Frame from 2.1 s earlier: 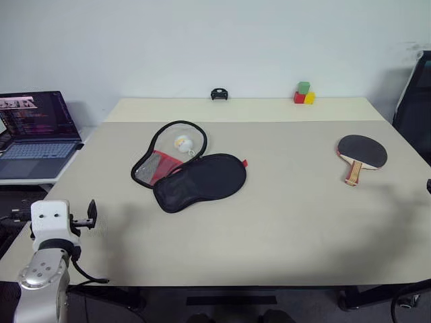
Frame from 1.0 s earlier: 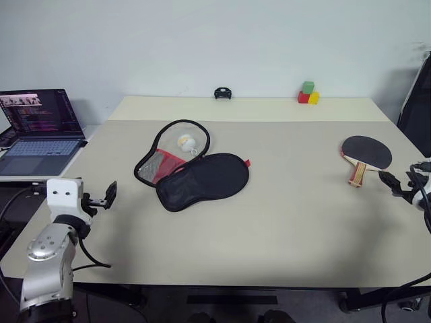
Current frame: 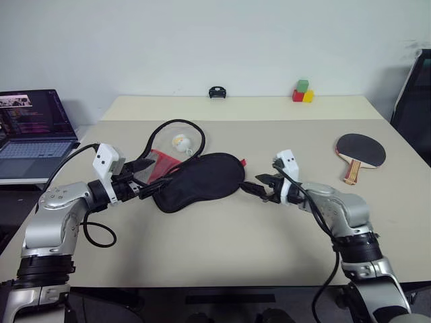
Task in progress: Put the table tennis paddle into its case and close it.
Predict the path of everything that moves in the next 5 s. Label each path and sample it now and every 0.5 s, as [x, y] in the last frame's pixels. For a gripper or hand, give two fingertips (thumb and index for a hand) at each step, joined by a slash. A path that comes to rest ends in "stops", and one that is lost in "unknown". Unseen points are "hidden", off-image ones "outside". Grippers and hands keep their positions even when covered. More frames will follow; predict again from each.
black and red paddle case: [185, 168] [183, 168] [170, 169] [166, 171] [192, 168] [209, 165] stops
left gripper: [156, 161]/[172, 178] [154, 162]/[171, 180] [153, 165]/[171, 182] [153, 165]/[171, 182] [155, 163]/[172, 182] [160, 164]/[177, 182] [165, 164]/[182, 183] [170, 163]/[186, 183] [173, 162]/[188, 183] stops
right gripper: [238, 184]/[255, 176] [224, 186]/[240, 176] [214, 184]/[224, 175] [220, 184]/[221, 181] [247, 173]/[248, 169] [262, 162]/[264, 158] [268, 148]/[271, 144] [264, 166]/[269, 162] [242, 190]/[247, 187] [224, 194]/[228, 191] [215, 195]/[218, 191]

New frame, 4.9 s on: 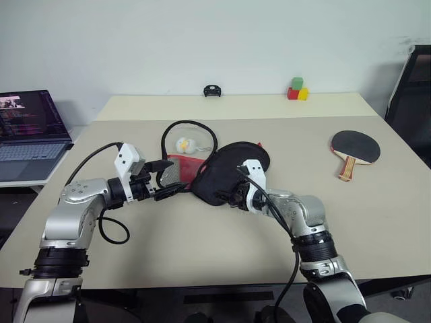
black and red paddle case: [210, 166] [210, 166] [214, 168] [220, 170] [233, 177] [243, 179] [244, 179] [243, 179] [243, 179] [242, 179] [239, 179]
table tennis paddle: [354, 151] [354, 151] [354, 151] [356, 152] [356, 152] [358, 153] [359, 153] [359, 153] [359, 153] [357, 152] [345, 146]
white duck zipper charm: [186, 146] [186, 146] [185, 147] [188, 146] [198, 150] [208, 152] [208, 153] [208, 153] [208, 153] [206, 153] [203, 154]
left gripper: [174, 163]/[189, 184] [174, 163]/[189, 184] [185, 164]/[199, 189] [185, 166]/[198, 190] [194, 169]/[206, 193] [199, 167]/[211, 190] [203, 166]/[214, 190] [205, 166]/[215, 190] [209, 162]/[220, 187] stops
right gripper: [213, 194]/[218, 191] [220, 195]/[222, 192] [234, 199]/[236, 195] [249, 199]/[251, 196] [280, 197]/[281, 194] [292, 201]/[293, 198] [294, 194]/[296, 192] [298, 186]/[301, 184] [337, 155]/[348, 151] [339, 166]/[360, 164] [343, 164]/[354, 162]

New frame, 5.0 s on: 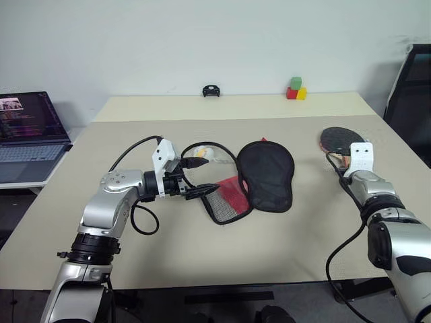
table tennis paddle: [345, 146] [347, 159] [337, 186] [333, 189] [327, 189] [331, 183] [304, 153] [265, 160] [265, 164] [267, 166] [266, 169]
left gripper: [209, 161]/[220, 186] [215, 167]/[226, 192] [232, 175]/[238, 205] [232, 175]/[239, 204] [231, 176]/[238, 205] [226, 174]/[234, 202] [215, 170]/[224, 197] [203, 168]/[214, 194] [202, 168]/[214, 194] [201, 168]/[213, 194] [198, 168]/[211, 193]
right gripper: [343, 164]/[354, 162] [353, 179]/[362, 175] [347, 218]/[358, 211] [335, 216]/[352, 204] [330, 212]/[344, 205] [337, 205]/[349, 201] [306, 176]/[319, 173] [265, 182]/[277, 179] [265, 187]/[276, 184] [265, 183]/[279, 178] [264, 175]/[280, 166]

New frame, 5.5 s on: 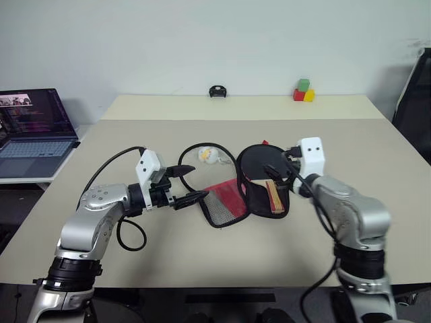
black and red paddle case: [236, 181] [237, 181] [238, 181] [240, 181] [273, 175] [271, 179] [271, 179] [270, 179] [265, 178] [261, 178] [255, 183]
table tennis paddle: [266, 171] [267, 171] [269, 171] [271, 172] [275, 173] [273, 172] [273, 172] [272, 172] [267, 172] [263, 172] [256, 176]
left gripper: [196, 168]/[209, 192] [170, 171]/[188, 189] [161, 177]/[181, 189] [181, 171]/[199, 184] [246, 130]/[266, 147] [265, 134]/[282, 153] [232, 149]/[247, 170] [208, 161]/[222, 183] [207, 158]/[221, 180] [201, 162]/[216, 184] [185, 192]/[196, 216]
right gripper: [263, 166]/[282, 154] [273, 172]/[289, 154] [275, 174]/[289, 154] [275, 172]/[290, 153] [293, 143]/[312, 129] [307, 153]/[329, 143] [297, 170]/[317, 162] [283, 185]/[303, 182] [276, 184]/[293, 179] [270, 186]/[277, 183] [265, 192]/[271, 191]

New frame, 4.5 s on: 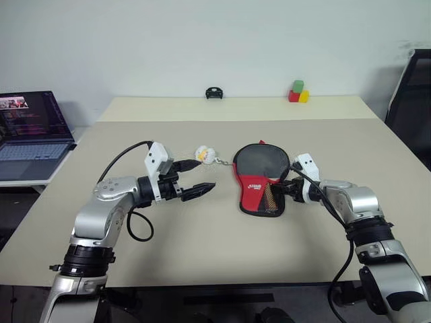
black and red paddle case: [261, 178] [255, 183] [247, 205] [249, 219] [251, 226] [253, 231] stops
table tennis paddle: [263, 172] [256, 176] [249, 196] [251, 209] [252, 215] [254, 219] stops
white duck zipper charm: [205, 155] [204, 155] [210, 161] [215, 167] [214, 172] stops
left gripper: [201, 162]/[216, 184] [185, 192]/[196, 216] [190, 206]/[197, 234] [193, 211]/[199, 240] [195, 213]/[199, 242] [195, 212]/[201, 241] [193, 201]/[203, 226] [183, 187]/[197, 208] [183, 174]/[200, 191] [195, 163]/[213, 177] [206, 168]/[222, 180]
right gripper: [270, 186]/[277, 183] [265, 192]/[271, 191] [257, 213]/[263, 212] [260, 227]/[265, 225] [262, 234]/[266, 232] [265, 238]/[271, 231] [272, 222]/[284, 207] [244, 212]/[256, 190] [231, 215]/[242, 193] [229, 217]/[242, 196] [225, 219]/[239, 198]

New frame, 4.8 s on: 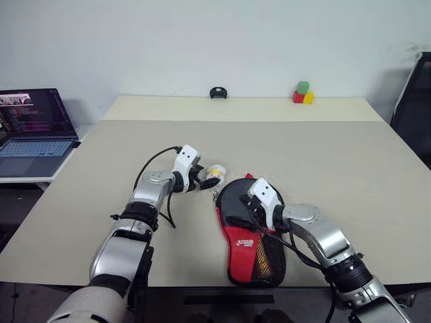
white duck zipper charm: [216, 174] [215, 173] [222, 174] [226, 173] [238, 166] [259, 164] [277, 166] [282, 173] [277, 177] stops
left gripper: [204, 168]/[220, 180] [209, 170]/[224, 180] [218, 174]/[226, 180] [223, 173]/[229, 179] [236, 167]/[241, 172] [258, 164]/[263, 169] [275, 165]/[280, 171] [278, 167]/[286, 179] [259, 162]/[274, 180] [229, 156]/[243, 174] [221, 167]/[232, 190]
right gripper: [226, 219]/[240, 197] [224, 220]/[239, 199] [234, 215]/[249, 195] [235, 215]/[250, 196] [234, 217]/[250, 198] [236, 219]/[252, 200] [237, 220]/[253, 201] [236, 221]/[252, 202] [232, 222]/[248, 203] [234, 223]/[251, 203] [241, 211]/[258, 192]
human hand: outside outside outside outside outside outside [8, 177]/[24, 184] [9, 190]/[38, 198] outside outside outside

